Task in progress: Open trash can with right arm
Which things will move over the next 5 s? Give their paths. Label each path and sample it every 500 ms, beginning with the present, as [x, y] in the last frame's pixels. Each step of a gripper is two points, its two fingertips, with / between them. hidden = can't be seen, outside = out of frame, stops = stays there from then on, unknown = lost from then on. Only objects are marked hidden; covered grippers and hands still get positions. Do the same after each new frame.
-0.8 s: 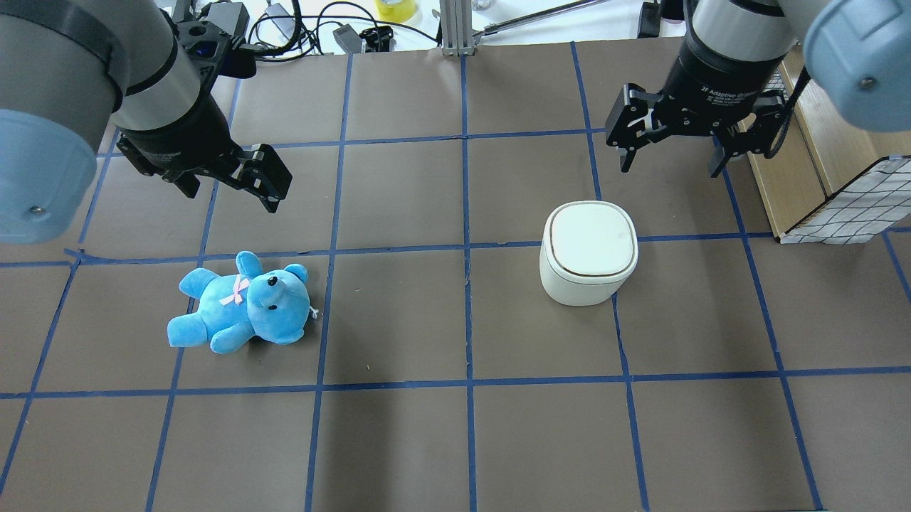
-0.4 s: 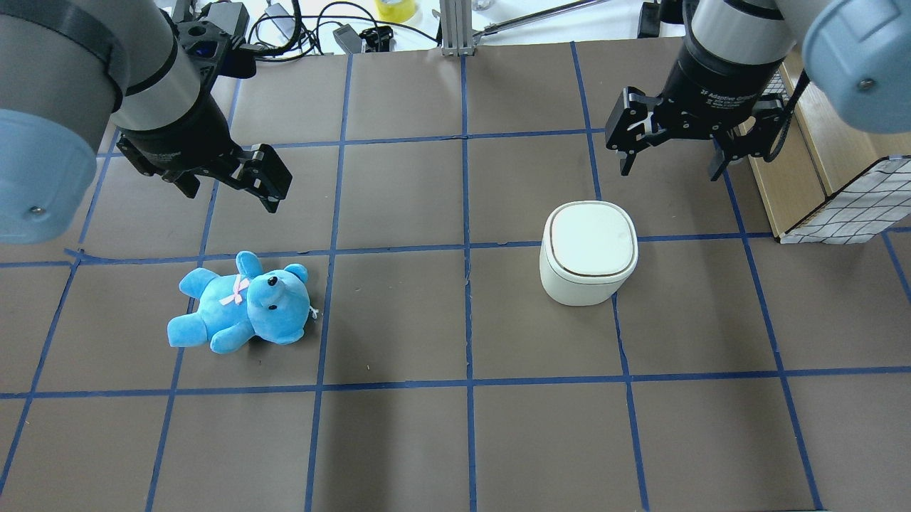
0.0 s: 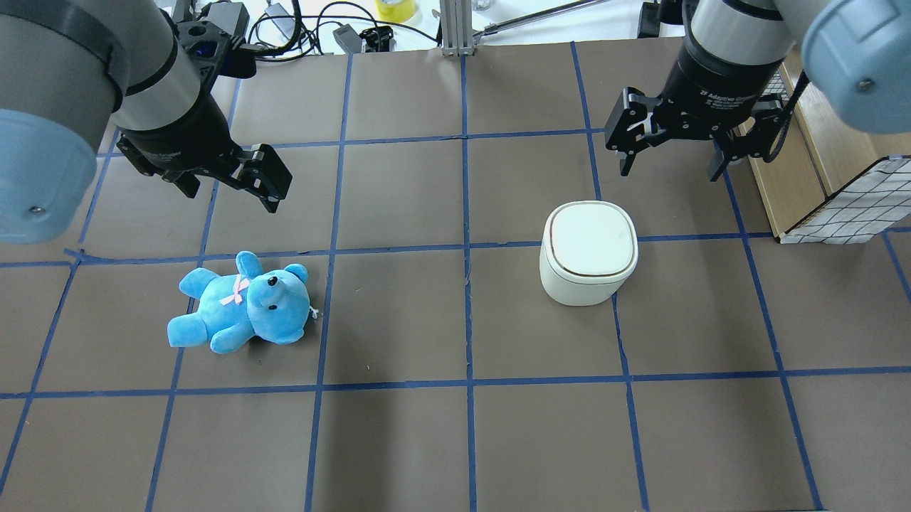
robot's right gripper: [627, 171]/[709, 176] [628, 172]/[709, 177] [629, 173]/[710, 178] [628, 174]/[710, 179] [628, 175]/[710, 180] [628, 174]/[710, 179] [630, 172]/[709, 177] [631, 172]/[708, 177] [635, 168]/[694, 172] [652, 179]/[661, 179] [645, 199]/[646, 199]

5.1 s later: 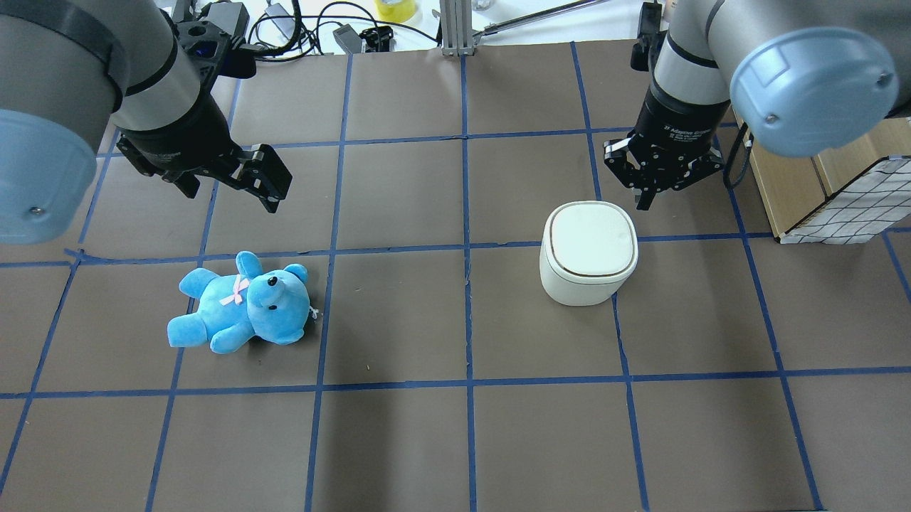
robot's right gripper: [643, 204]/[644, 204] [634, 236]/[634, 236] [629, 255]/[629, 255] [626, 255]/[626, 255] [622, 254]/[623, 254] [623, 256]/[623, 256] [626, 231]/[626, 231] [617, 194]/[630, 195] [609, 162]/[669, 168] [613, 178]/[689, 184] [618, 199]/[696, 206]

